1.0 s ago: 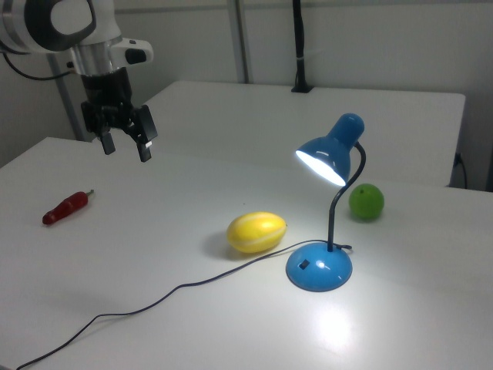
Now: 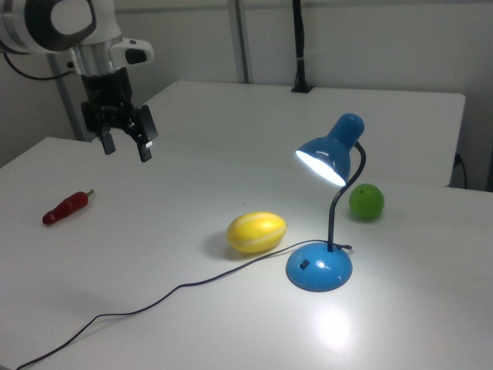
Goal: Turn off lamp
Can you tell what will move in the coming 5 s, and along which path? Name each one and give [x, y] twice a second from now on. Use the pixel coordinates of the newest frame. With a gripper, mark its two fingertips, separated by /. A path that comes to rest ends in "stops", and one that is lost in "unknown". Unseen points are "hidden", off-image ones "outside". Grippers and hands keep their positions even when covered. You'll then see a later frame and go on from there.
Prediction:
gripper: [155, 161]/[124, 155] [151, 164]/[130, 160] [141, 164]/[141, 164] [167, 174]/[167, 174] [204, 211]/[203, 210] [246, 245]/[246, 245] [278, 269]/[278, 269] [301, 272]/[301, 272] [311, 267]/[311, 267] [312, 268]/[312, 268] [313, 270]/[313, 270]

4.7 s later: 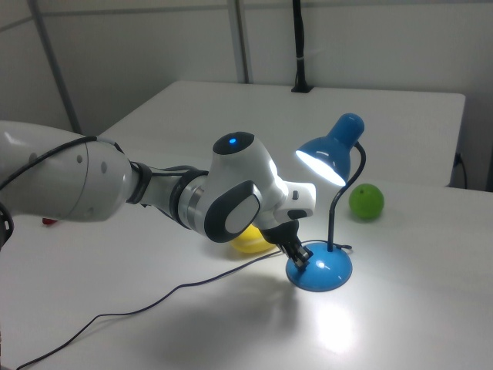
gripper: [313, 270]/[312, 270] [313, 271]/[312, 270] [312, 272]/[312, 272] [301, 283]/[301, 283] [251, 247]/[251, 247] [174, 200]/[174, 200] [138, 173]/[138, 173] [148, 174]/[127, 171] [162, 167]/[129, 162] [170, 165]/[137, 160] [168, 164]/[136, 160]

